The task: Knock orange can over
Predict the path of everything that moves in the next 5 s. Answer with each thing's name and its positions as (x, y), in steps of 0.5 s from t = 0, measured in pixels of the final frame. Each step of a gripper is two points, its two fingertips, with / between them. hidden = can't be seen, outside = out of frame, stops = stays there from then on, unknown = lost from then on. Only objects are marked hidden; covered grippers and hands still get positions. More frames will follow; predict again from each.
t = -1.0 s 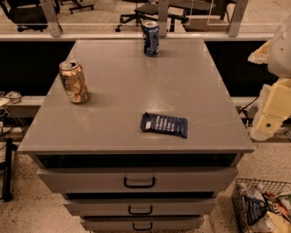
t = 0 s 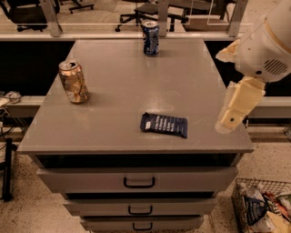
orange can: (74, 81) (74, 81) (74, 81) (74, 81) (74, 81) (74, 81) (74, 81) (73, 82) (70, 85) (72, 78) (76, 68)
robot gripper: (221, 130)/(217, 56) (199, 125)/(199, 55) (176, 119)/(181, 54) (150, 117)/(158, 56) (116, 111)/(130, 56) (89, 104)/(108, 54) (74, 104)/(95, 57) (62, 102)/(82, 63) (58, 92)/(69, 71) (61, 85)/(73, 65) (69, 76)/(77, 55)

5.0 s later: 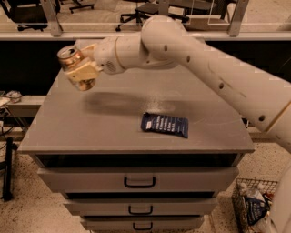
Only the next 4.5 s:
orange can: (76, 68) (96, 69) (116, 74) (125, 79) (128, 84) (125, 83) (121, 83) (121, 79) (122, 82) (121, 80)
robot gripper: (69, 76)/(77, 55) (91, 78)/(94, 57) (113, 85)/(111, 64) (123, 91)/(120, 70) (127, 96)/(123, 75) (130, 101)/(118, 66) (134, 106)/(114, 58) (135, 102)/(119, 54) (141, 98)/(134, 51) (150, 91)/(149, 45)

